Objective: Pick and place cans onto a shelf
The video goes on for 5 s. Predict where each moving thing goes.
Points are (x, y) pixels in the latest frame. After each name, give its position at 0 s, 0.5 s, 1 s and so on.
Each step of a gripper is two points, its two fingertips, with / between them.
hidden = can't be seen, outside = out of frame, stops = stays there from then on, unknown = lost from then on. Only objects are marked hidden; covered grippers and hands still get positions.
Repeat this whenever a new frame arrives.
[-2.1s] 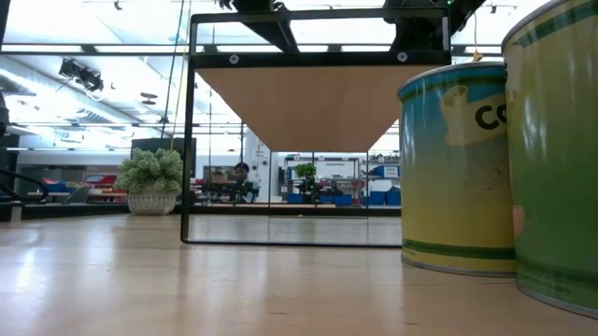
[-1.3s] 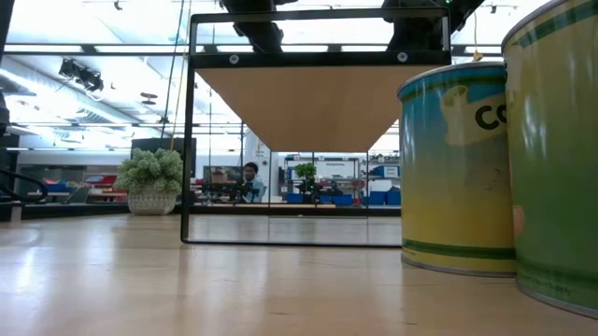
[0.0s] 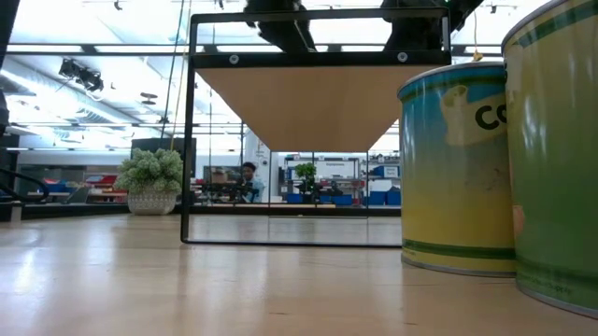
robot's left gripper: (320, 66)/(314, 69) (323, 50)/(323, 55) (301, 68)/(291, 71) (309, 66)/(299, 69) (295, 55)/(291, 53) (289, 60)/(288, 60) (280, 67)/(277, 61) (267, 48)/(261, 36) (229, 33)/(216, 18) (187, 15)/outside outside
robot's right gripper: (373, 73)/(380, 90) (372, 70)/(379, 86) (372, 69)/(379, 86) (371, 68)/(378, 85) (398, 80)/(401, 87) (377, 106)/(383, 107) (382, 96)/(388, 99) (414, 76)/(417, 91) (443, 35)/(444, 70) outside/(497, 48) outside/(559, 16)

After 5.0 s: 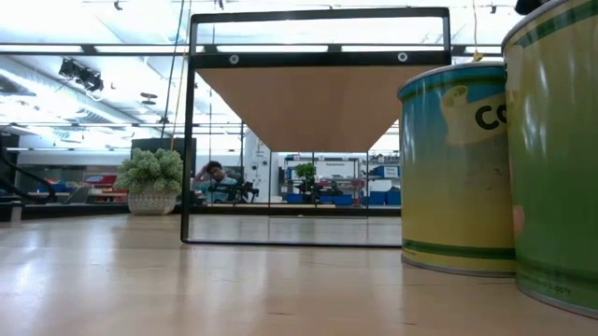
green oranges can: (579, 157) (579, 157) (579, 157) (583, 158) (564, 157) (566, 157) (567, 157) (570, 153) (584, 125) (554, 88) (458, 37)
blue and yellow carrots can: (469, 170) (469, 170) (469, 170) (469, 170) (445, 172) (445, 172) (443, 172) (435, 172) stops
robot's left gripper: outside outside outside (500, 84)/(567, 19) (531, 58)/outside (526, 64)/outside (510, 86)/(578, 19) (499, 102)/(557, 48) (504, 75)/(569, 4) outside outside
robot's right gripper: outside/(559, 16) outside outside outside outside/(547, 148) outside outside/(581, 193) outside/(504, 158) outside/(555, 157) outside/(541, 96) (454, 36)/(446, 63)

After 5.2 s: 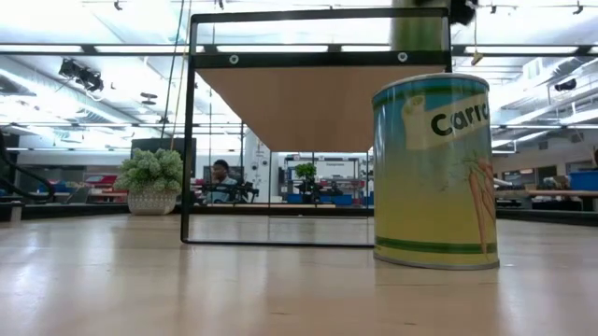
green oranges can: (420, 17) (337, 28) (301, 39) (294, 48) (291, 56) (293, 59) (296, 63) stops
robot's left gripper: outside outside (229, 38)/(226, 20) (236, 62)/(232, 46) (247, 49)/(243, 31) (253, 62)/(251, 46) (260, 63)/(260, 48) (258, 30)/(252, 7) outside outside (266, 42)/outside
robot's right gripper: (415, 8)/(414, 37) outside/(334, 26) (282, 37)/(301, 64) (284, 37)/(302, 66) (287, 33)/(305, 57) (288, 23)/(304, 43) (292, 29)/(307, 44) outside outside outside outside/(544, 120)

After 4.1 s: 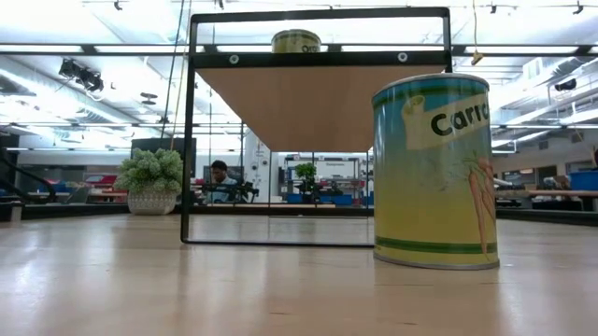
blue and yellow carrots can: (435, 172) (435, 172) (435, 172) (437, 171) (444, 169) (451, 167) (455, 165) (474, 143) (533, 38) (527, 12) (480, 23)
robot's left gripper: outside outside (281, 90)/(285, 28) (351, 137)/(387, 92) (369, 138)/(394, 68) (357, 138)/(379, 99) (373, 136)/(390, 88) (390, 91)/(411, 17) outside outside outside
robot's right gripper: outside outside outside/(532, 143) (517, 90)/(465, 146) (532, 85)/(457, 149) (514, 94)/(467, 152) (456, 184)/(431, 213) (447, 166)/(423, 200) outside/(491, 89) outside/(518, 65) (480, 27)/(464, 64)

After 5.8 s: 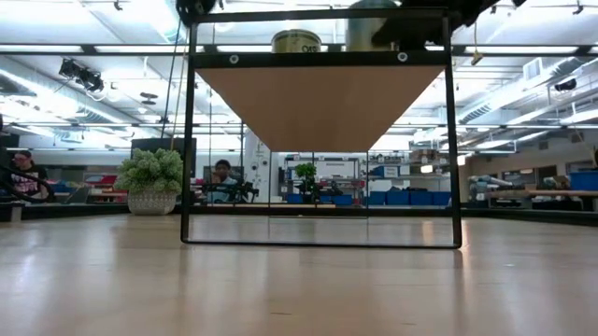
blue and yellow carrots can: (374, 45) (368, 56) (368, 58) (368, 59) (366, 60) (366, 60) (366, 60) (361, 61) (355, 62) stops
robot's left gripper: outside (245, 10)/outside (244, 8)/outside (244, 1)/outside (244, 3)/outside (244, 3)/outside (244, 3)/outside (238, 6)/outside (227, 40)/(225, 26) (201, 53)/(200, 39) (181, 65)/(181, 51)
robot's right gripper: (374, 43)/(370, 71) (366, 64)/(363, 91) (368, 45)/(366, 76) (364, 46)/(365, 75) (353, 28)/(355, 59) outside/(362, 23) (399, 49)/(400, 69) (393, 54)/(400, 78) (418, 35)/(423, 68) (433, 36)/(437, 73) (447, 47)/(450, 76)

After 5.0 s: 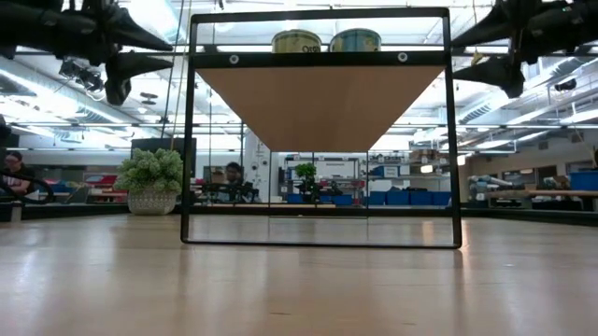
robot's left gripper: (180, 66)/(180, 52) (170, 82)/(170, 68) (171, 101)/(171, 86) stops
robot's right gripper: (448, 48)/(450, 77) (457, 70)/(459, 94) (456, 95)/(458, 117) stops

